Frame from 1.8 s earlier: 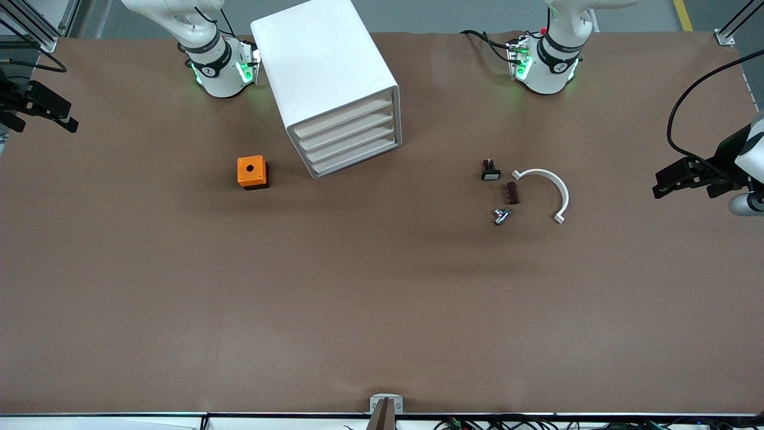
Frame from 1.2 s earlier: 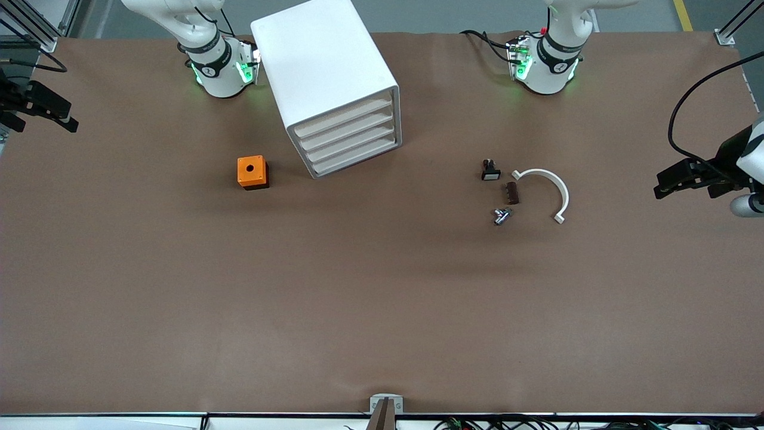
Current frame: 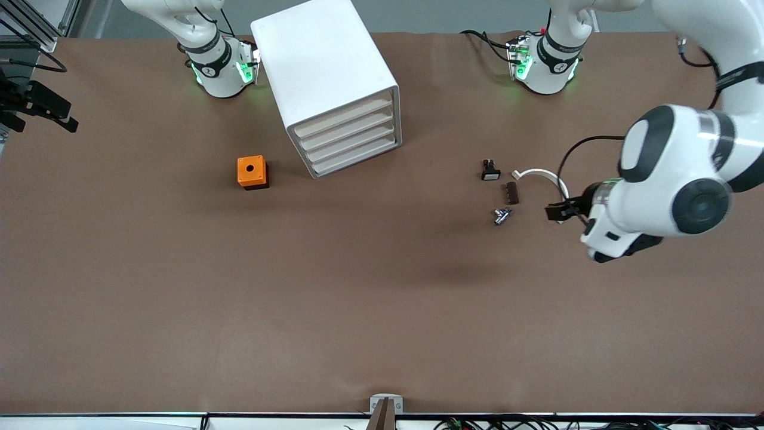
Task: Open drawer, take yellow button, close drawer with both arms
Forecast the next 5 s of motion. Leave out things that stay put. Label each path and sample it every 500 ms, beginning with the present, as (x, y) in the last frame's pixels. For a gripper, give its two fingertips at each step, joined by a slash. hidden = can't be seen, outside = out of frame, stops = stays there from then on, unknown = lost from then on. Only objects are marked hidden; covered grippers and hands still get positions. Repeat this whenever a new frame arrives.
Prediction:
white top drawer: (327, 74) (327, 74) (327, 74) (327, 74) (327, 74) (327, 74) (327, 74) (327, 74) (328, 75) (332, 86) (343, 111)
robot's left gripper: (552, 207)/(590, 194) (476, 188)/(502, 160) (429, 168)/(441, 136) (400, 137)/(409, 108) (391, 130)/(395, 112) (377, 130)/(380, 113) (369, 119)/(372, 102) (363, 103)/(365, 94) (363, 100)/(364, 96) (368, 109)/(368, 106) (382, 134)/(382, 129)
robot's right gripper: (25, 128)/(74, 128) (25, 128)/(74, 128) (27, 130)/(76, 130) (48, 154)/(94, 154) (61, 176)/(105, 177) (62, 177)/(106, 179) (78, 175)/(121, 181) (93, 172)/(134, 181) (126, 167)/(165, 181) (189, 156)/(225, 175) (252, 143)/(285, 165)

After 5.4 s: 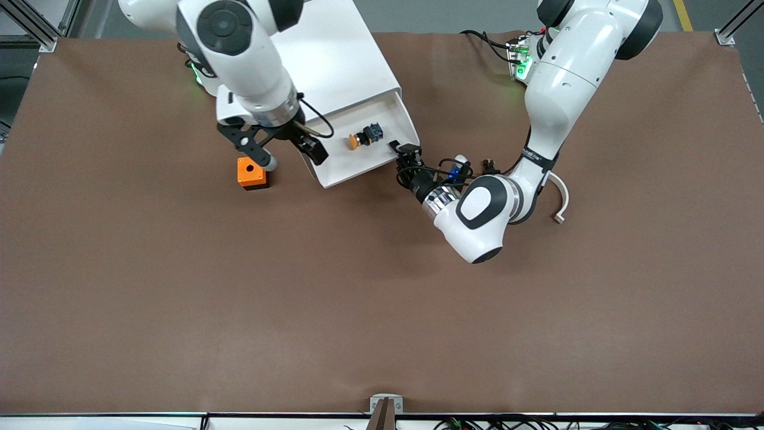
yellow push button with dark body: (365, 136) (370, 143) (370, 145) (370, 147) (369, 149) (366, 150) (292, 176) (198, 215) (142, 237) (115, 250) (119, 253)
robot's left gripper: (391, 147)/(392, 142) (395, 156)/(396, 150) (397, 167)/(398, 152) (393, 179)/(399, 151) (408, 187)/(419, 158) (408, 191)/(427, 158) (405, 190)/(430, 160) (393, 200)/(422, 176) (374, 199)/(407, 182) (363, 203)/(396, 188) (352, 184)/(385, 173)
robot's right gripper: (289, 137)/(319, 160) (335, 129)/(359, 154) (353, 123)/(375, 149) (360, 131)/(380, 157) (365, 136)/(380, 154) (369, 141)/(379, 153) (292, 165)/(306, 176) (200, 203)/(216, 211) (139, 228)/(154, 231) (108, 246)/(124, 247) (115, 248)/(129, 248)

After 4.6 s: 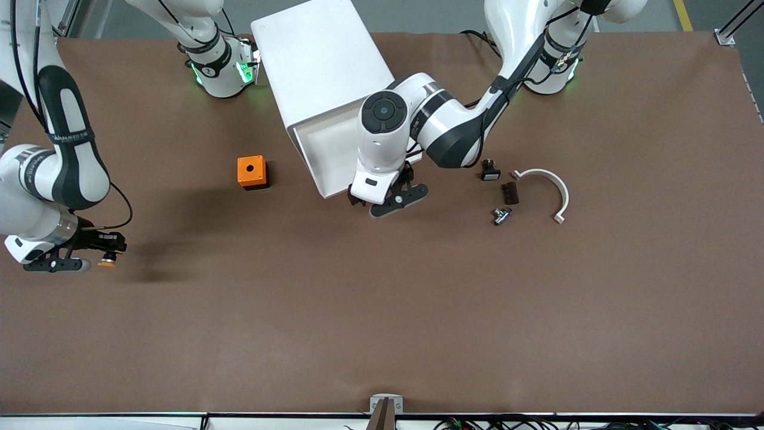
white top drawer: (353, 135) (346, 120) (338, 103) (332, 87) (328, 77) stops
yellow push button with dark body: (110, 252) (120, 253) (123, 254) stops
robot's left gripper: (363, 202)/(395, 188) (349, 180)/(382, 169) (339, 160)/(372, 150) (333, 140)/(365, 130) (330, 133)/(360, 120) (331, 134)/(360, 120) (354, 168)/(385, 149) (443, 158)/(481, 137) (549, 159)/(594, 146) (609, 144)/(658, 138) (638, 139)/(686, 139)
robot's right gripper: (107, 248)/(122, 248) (117, 249)/(130, 248) (119, 250)/(133, 249) (113, 252)/(138, 250) (104, 242)/(136, 241) (104, 210)/(141, 210) (84, 180)/(126, 182) (84, 183)/(128, 185) (62, 165)/(110, 167) (62, 155)/(109, 158) (62, 141)/(109, 144)

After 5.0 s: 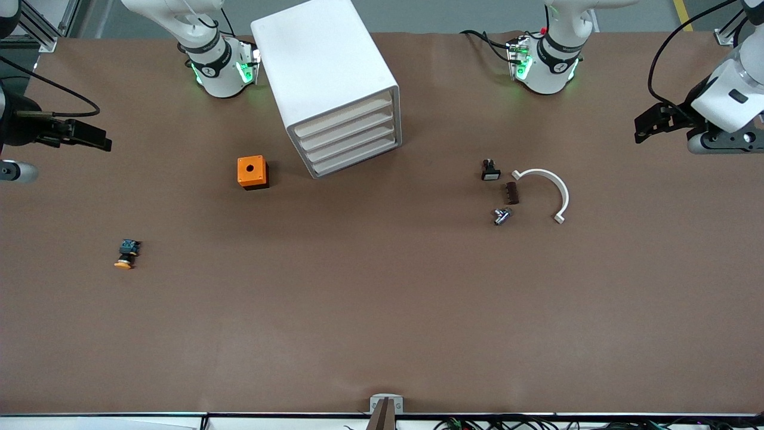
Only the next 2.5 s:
robot's left gripper: (637, 140)/(685, 139) (639, 148)/(688, 149) (656, 147)/(709, 149) (656, 155)/(709, 154) stops
robot's right gripper: (62, 142)/(109, 145) (34, 151)/(83, 149) (20, 149)/(72, 148) (17, 145)/(68, 146) (15, 137)/(66, 138) (17, 138)/(67, 138)

